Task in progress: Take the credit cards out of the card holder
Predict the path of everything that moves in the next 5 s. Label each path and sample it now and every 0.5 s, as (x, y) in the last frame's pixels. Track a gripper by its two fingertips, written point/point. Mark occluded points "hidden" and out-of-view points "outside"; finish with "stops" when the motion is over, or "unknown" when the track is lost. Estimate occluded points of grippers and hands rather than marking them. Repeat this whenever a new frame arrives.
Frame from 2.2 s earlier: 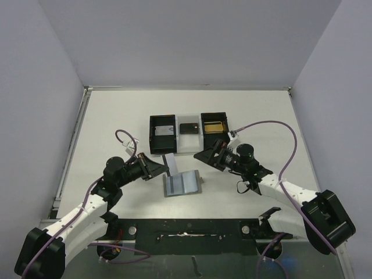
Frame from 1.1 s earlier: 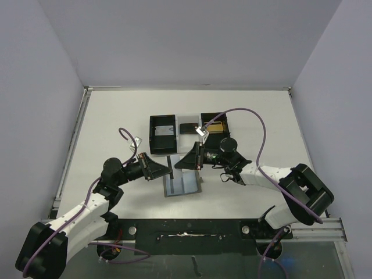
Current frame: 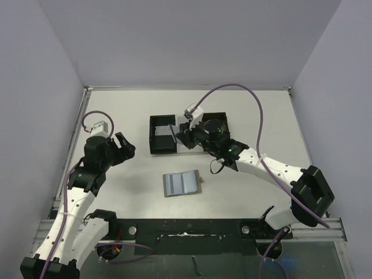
silver credit card with black stripe: (173, 133) hidden hidden hidden hidden hidden hidden hidden hidden hidden (164, 131)
robot's left gripper: (120, 152)/(134, 147) (108, 151)/(123, 145) (102, 151)/(117, 144) (102, 151)/(117, 144) (102, 151)/(117, 144) (104, 151)/(118, 144) (104, 151)/(119, 144) (106, 151)/(120, 145) (108, 152)/(122, 146) stops
robot's right gripper: (177, 134)/(177, 134) (163, 123)/(163, 123) (163, 127)/(163, 127) (162, 125)/(162, 125) (162, 125)/(162, 125) (163, 128)/(163, 127) (164, 131)/(164, 128) (163, 133)/(165, 124) (161, 132)/(164, 121) (162, 129)/(168, 120) (177, 122)/(195, 113)

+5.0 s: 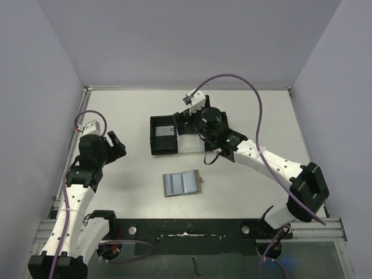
robot's left gripper: (109, 152)/(123, 146) (110, 153)/(125, 147) (110, 153)/(125, 147) (111, 154)/(125, 148) (113, 154)/(128, 148) (136, 158)/(145, 155) (167, 178)/(173, 176) (168, 178)/(172, 176) (145, 166)/(152, 162) (144, 169)/(150, 165) (148, 172)/(155, 168)
robot's right gripper: (174, 119)/(193, 108) (177, 152)/(194, 151) (168, 175)/(182, 173) (167, 181)/(179, 178) (172, 181)/(179, 180) (178, 179)/(178, 179) (179, 179)/(179, 179) (178, 179)/(179, 179) (166, 179)/(180, 178) (169, 179)/(180, 178) (170, 178)/(179, 178)

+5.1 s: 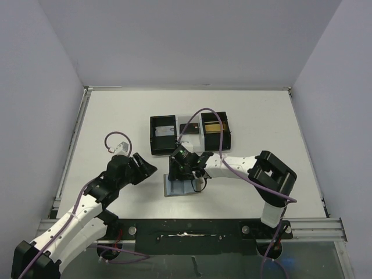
robot's left gripper: (150, 172)/(156, 168) (159, 178)/(164, 175) (152, 175)/(158, 172) (153, 177)/(158, 174) (157, 177)/(162, 174) (157, 177)/(162, 174) (158, 177)/(163, 174) (166, 181)/(171, 178) (158, 175)/(163, 172) (153, 175)/(159, 171) (152, 175)/(158, 172)
robot's right gripper: (170, 178)/(179, 178) (171, 178)/(180, 178) (168, 179)/(182, 178) (170, 179)/(182, 178) (169, 178)/(183, 178) (170, 178)/(182, 178) (172, 178)/(182, 178) (173, 178)/(181, 179) (169, 178)/(181, 178) (171, 178)/(188, 176) (167, 176)/(184, 175)

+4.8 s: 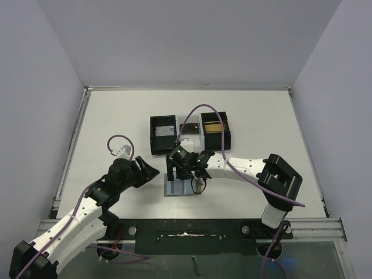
robot's left gripper: (152, 175)/(159, 172) (152, 175)/(159, 172) (153, 177)/(160, 173) (157, 178)/(163, 174) (155, 177)/(162, 173) (155, 177)/(161, 174) (154, 177)/(160, 173) (161, 178)/(167, 175) (154, 175)/(159, 172) (148, 177)/(154, 173) (151, 177)/(157, 173)
robot's right gripper: (170, 177)/(187, 175) (168, 179)/(184, 177) (173, 178)/(183, 178) (170, 178)/(184, 177) (171, 179)/(183, 178) (170, 179)/(183, 178) (171, 179)/(181, 177) (174, 178)/(182, 178) (167, 178)/(180, 178) stops

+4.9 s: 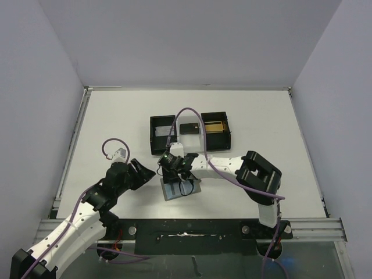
robot's left gripper: (149, 177)/(155, 173) (160, 179)/(166, 176) (169, 187)/(173, 185) (173, 188)/(176, 187) (176, 184)/(179, 182) (185, 183)/(189, 182) (179, 181)/(184, 180) (179, 183)/(184, 182) (180, 183)/(184, 181) stops
robot's right gripper: (168, 179)/(179, 178) (168, 178)/(178, 178) (168, 178)/(177, 178) (167, 178)/(177, 178) (170, 173)/(184, 173) (183, 172)/(194, 173) (184, 175)/(188, 175) (188, 181)/(192, 181) stops

